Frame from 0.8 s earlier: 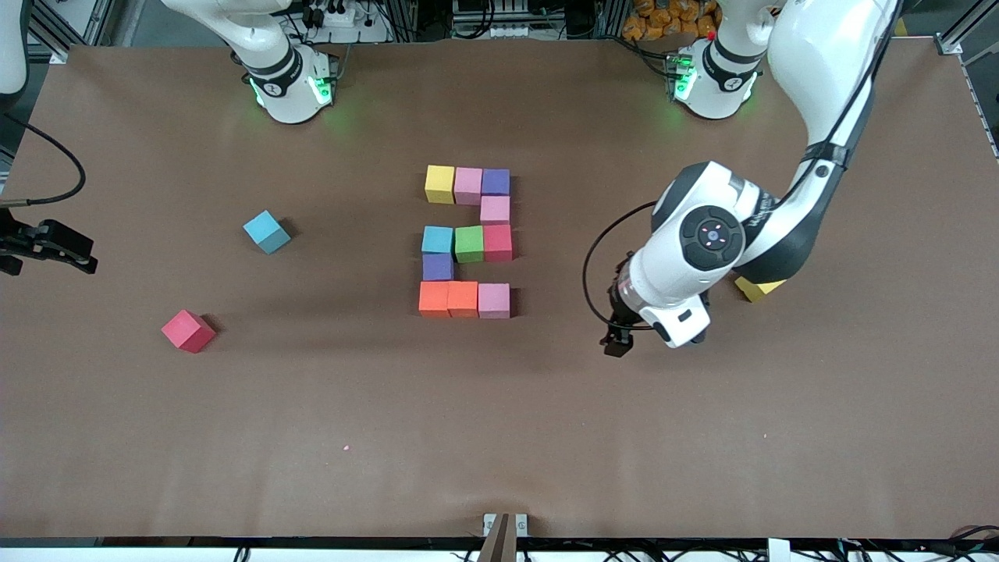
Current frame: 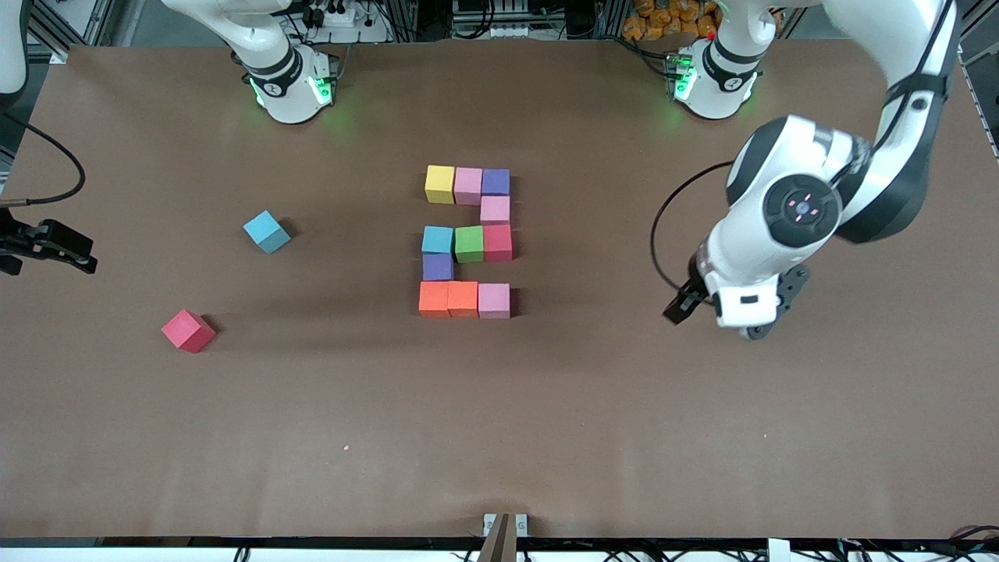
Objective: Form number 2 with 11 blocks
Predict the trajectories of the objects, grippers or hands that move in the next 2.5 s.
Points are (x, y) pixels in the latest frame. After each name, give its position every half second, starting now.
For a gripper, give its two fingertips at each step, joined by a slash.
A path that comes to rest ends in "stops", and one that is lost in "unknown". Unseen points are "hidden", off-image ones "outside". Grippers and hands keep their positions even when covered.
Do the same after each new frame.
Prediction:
robot's left gripper: (674, 309)/(706, 270) (732, 262)/(776, 231) (754, 241)/(809, 222) (800, 218)/(866, 211) (803, 188)/(871, 191) (803, 191)/(870, 194)

